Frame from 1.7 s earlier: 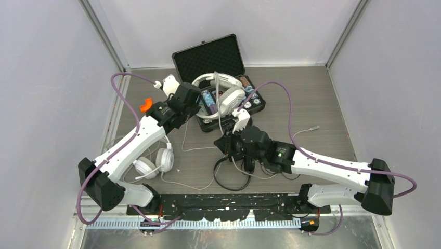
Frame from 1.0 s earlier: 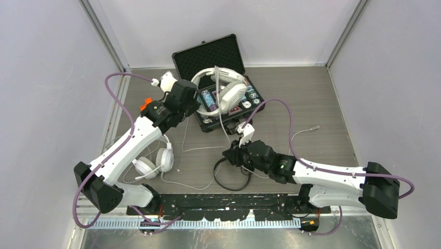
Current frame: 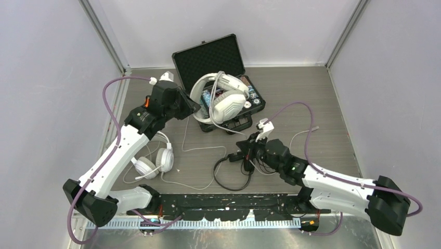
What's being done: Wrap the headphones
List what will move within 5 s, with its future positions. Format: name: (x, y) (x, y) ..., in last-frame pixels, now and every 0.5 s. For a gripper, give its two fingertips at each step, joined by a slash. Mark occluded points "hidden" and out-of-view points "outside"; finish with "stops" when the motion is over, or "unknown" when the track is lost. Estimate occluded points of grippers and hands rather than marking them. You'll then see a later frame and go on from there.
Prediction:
large white headphones with grey cable: (220, 98) (220, 114) (218, 131) (214, 146) (210, 149) (208, 148) (209, 146) (210, 146) (207, 148) (206, 147) (205, 143)
robot's left gripper: (198, 107)/(198, 106) (207, 108)/(208, 108) (208, 112)/(208, 113) (210, 118)/(211, 119) (211, 120)/(211, 121) (208, 118)/(208, 120) (207, 115)/(207, 116) (209, 115)/(209, 116) (210, 118)/(210, 119) (206, 119)/(206, 120) (196, 118)/(197, 119)
robot's right gripper: (238, 143)/(238, 143) (244, 133)/(244, 133) (239, 139)/(239, 139) (236, 152)/(236, 152) (232, 157)/(233, 156) (231, 156)/(231, 156) (230, 152)/(230, 152) (233, 155)/(233, 155) (233, 158)/(233, 157) (229, 160)/(229, 160) (227, 149)/(227, 149)

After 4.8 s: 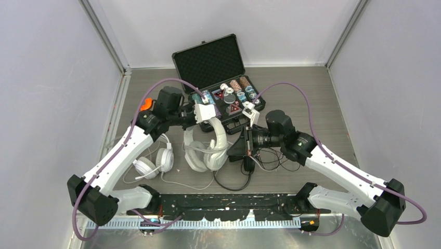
large white headphones with grey cable: (206, 145) (205, 140) (204, 129) (209, 115) (216, 105) (220, 99) (221, 96) (222, 96) (223, 94) (226, 90) (236, 102)
robot's left gripper: (201, 116)/(201, 118) (191, 117)/(192, 118) (182, 115)/(184, 116) (184, 112)/(185, 112) (189, 109)/(190, 108) (195, 107)/(196, 107) (198, 107)/(199, 106) (200, 107)/(201, 107) (199, 107)/(200, 106) (201, 98)/(202, 98) (213, 105)/(214, 105)
robot's right gripper: (227, 154)/(228, 153) (223, 144)/(223, 144) (216, 137)/(216, 137) (215, 134)/(215, 134) (216, 141)/(217, 140) (218, 144)/(219, 143) (224, 150)/(225, 149) (228, 154)/(231, 152) (226, 157)/(229, 154) (234, 148)/(234, 148) (246, 141)/(246, 141)

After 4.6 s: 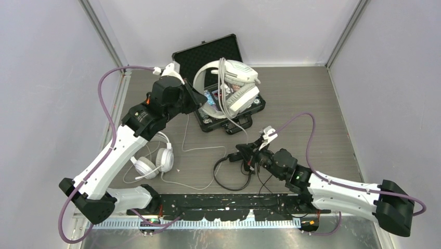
large white headphones with grey cable: (227, 89) (237, 107) (236, 124) (229, 143) (222, 151) (219, 150) (207, 146) (200, 145) (208, 145) (224, 127) (232, 109)
robot's left gripper: (205, 99)/(206, 98) (215, 107)/(216, 107) (218, 109)/(219, 110) (219, 115)/(219, 117) (222, 122)/(222, 124) (221, 119)/(221, 120) (219, 118)/(219, 119) (203, 115)/(203, 116) (204, 120)/(205, 121) (203, 108)/(204, 109) (210, 97)/(211, 98)
robot's right gripper: (237, 145)/(238, 145) (247, 139)/(247, 139) (246, 141)/(246, 141) (249, 144)/(249, 144) (244, 158)/(244, 158) (240, 158)/(240, 158) (236, 159)/(236, 159) (235, 164)/(235, 164) (238, 157)/(243, 154) (248, 146)/(254, 141) (241, 149)/(247, 140)

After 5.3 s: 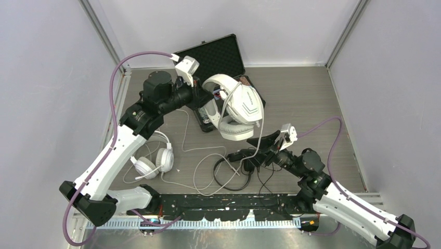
large white headphones with grey cable: (234, 107) (234, 107) (234, 107) (228, 123) (221, 131) (215, 128) (212, 121) (214, 110) (219, 95) (222, 91) (223, 88)
robot's left gripper: (212, 94)/(213, 94) (213, 93)/(214, 93) (213, 93)/(214, 93) (208, 104)/(209, 105) (207, 112)/(208, 113) (192, 106)/(193, 107) (190, 108)/(191, 109) (193, 105)/(194, 105) (195, 98)/(197, 98) (197, 95)/(198, 95) (200, 94)/(201, 94)
robot's right gripper: (241, 149)/(247, 139) (265, 140)/(273, 130) (251, 139)/(255, 132) (253, 126)/(253, 126) (257, 118)/(257, 118) (235, 116)/(235, 116) (213, 120)/(213, 120) (210, 125)/(211, 125) (212, 136)/(216, 134) (224, 146)/(235, 136) (222, 147)/(235, 137)

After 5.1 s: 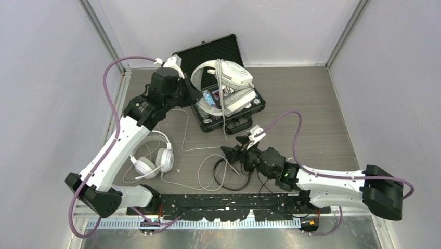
large white headphones with grey cable: (223, 87) (224, 83) (224, 80) (221, 94) (219, 132) (218, 137) (220, 133) (216, 130) (213, 126) (211, 122) (211, 113)
robot's left gripper: (200, 94)/(201, 94) (202, 90)/(204, 90) (203, 88)/(204, 87) (205, 93)/(206, 93) (203, 112)/(204, 113) (208, 108)/(208, 109) (214, 100)/(214, 101) (212, 98)/(212, 100) (204, 99)/(205, 100) (190, 102)/(191, 103) (185, 103)/(187, 104)
robot's right gripper: (222, 147)/(235, 137) (214, 151)/(225, 143) (219, 143)/(220, 143) (237, 122)/(238, 122) (242, 129)/(242, 129) (239, 140)/(239, 140) (240, 134)/(240, 134) (235, 132)/(235, 132) (233, 130)/(233, 130) (228, 127)/(228, 128) (220, 126)/(220, 126)

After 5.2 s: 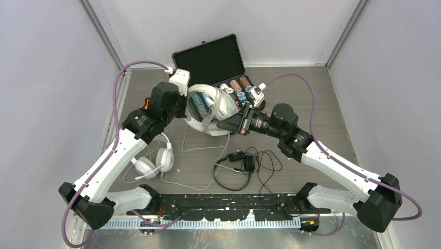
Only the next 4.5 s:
large white headphones with grey cable: (212, 110) (210, 104) (210, 97) (210, 92) (211, 87) (214, 86) (214, 83) (209, 81) (215, 98) (218, 128)
robot's left gripper: (184, 103)/(186, 104) (181, 103)/(183, 103) (183, 99)/(184, 99) (183, 96)/(184, 96) (185, 94)/(187, 93) (189, 94)/(190, 93) (191, 91)/(192, 90) (183, 86)/(184, 86) (191, 97)/(192, 97) (198, 115)/(199, 116)
robot's right gripper: (217, 125)/(218, 125) (208, 127)/(209, 127) (205, 131)/(206, 130) (206, 139)/(209, 136) (204, 144)/(208, 139) (206, 150)/(211, 145) (209, 151)/(209, 151) (215, 142)/(216, 142) (231, 127)/(231, 126) (247, 120)/(247, 120)

